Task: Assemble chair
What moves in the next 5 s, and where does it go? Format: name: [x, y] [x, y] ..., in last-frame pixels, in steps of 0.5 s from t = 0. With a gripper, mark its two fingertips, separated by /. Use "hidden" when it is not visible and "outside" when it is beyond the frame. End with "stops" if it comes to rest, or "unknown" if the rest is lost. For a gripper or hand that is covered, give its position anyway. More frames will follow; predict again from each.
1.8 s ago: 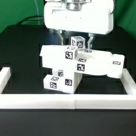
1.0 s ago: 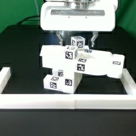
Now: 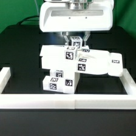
white cube nut: [76, 43] [76, 43] [76, 43] [78, 43] [79, 43] [79, 43] [79, 43] [79, 43] [80, 43] stops
gripper: [71, 46]/[80, 46] [71, 46]/[81, 46] [72, 46]/[81, 47] [74, 46]/[81, 47] [70, 45]/[87, 48] [69, 45]/[89, 47] [71, 46]/[93, 47] [70, 47]/[91, 46] [75, 47]/[84, 47] [75, 47]/[84, 47] [76, 47]/[85, 47]

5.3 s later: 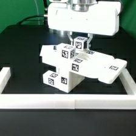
white cube nut: [80, 44] [82, 44] [83, 44] [83, 44] [83, 44] [83, 44] [83, 44] [82, 44] [83, 44] [83, 44] [85, 44]
gripper: [77, 46]/[85, 48] [80, 46]/[87, 48] [76, 45]/[93, 49] [73, 46]/[95, 47] [73, 47]/[95, 47] [76, 47]/[88, 47] [78, 47]/[87, 47] [78, 47]/[87, 47] [79, 46]/[87, 48] [81, 46]/[87, 48] [82, 46]/[88, 49]

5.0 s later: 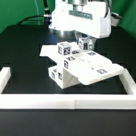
gripper: [82, 46]/[88, 49] [77, 45]/[94, 49] [75, 46]/[96, 47] [74, 47]/[96, 47] [78, 47]/[91, 47] [80, 47]/[90, 47] [81, 46]/[90, 47] [82, 46]/[90, 48] [84, 46]/[90, 48] [84, 45]/[92, 50] [82, 44]/[98, 49]

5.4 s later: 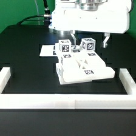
white cube nut: [88, 45] [88, 45] [89, 45] [90, 45] [89, 45] [90, 45] [91, 45] [92, 45] stops
gripper: [80, 45]/[101, 47] [79, 46]/[101, 46] [84, 47]/[95, 46] [85, 46]/[94, 46] [85, 46]/[94, 47] [86, 46]/[94, 48] [89, 46]/[95, 48] [91, 45]/[95, 48] [88, 43]/[101, 49] [84, 44]/[104, 48] [83, 44]/[106, 46]

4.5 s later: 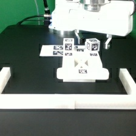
white cube nut: [93, 45] [93, 45] [93, 45] [94, 45] [94, 45] [95, 45] [97, 45] stops
white chair assembly: [81, 62] [81, 62] [81, 62] [81, 62] [80, 62] [79, 60] [80, 59] stops
gripper: [84, 44]/[104, 48] [83, 44]/[106, 46] [85, 45]/[103, 45] [89, 45]/[99, 45] [89, 45]/[99, 46] [91, 44]/[99, 46] [92, 44]/[101, 47] [88, 43]/[106, 48] [86, 43]/[108, 46] [87, 45]/[109, 45] [88, 46]/[109, 45]

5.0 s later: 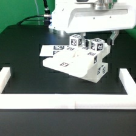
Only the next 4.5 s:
white chair assembly: [80, 59] [80, 59] [81, 58] [83, 57] [84, 57] stops
gripper: [88, 46]/[109, 45] [93, 46]/[103, 45] [93, 46]/[103, 45] [93, 45]/[103, 46] [93, 44]/[104, 47] [89, 44]/[111, 46] [89, 46]/[111, 45] [89, 47]/[108, 44] [90, 48]/[105, 44] [94, 47]/[101, 45]

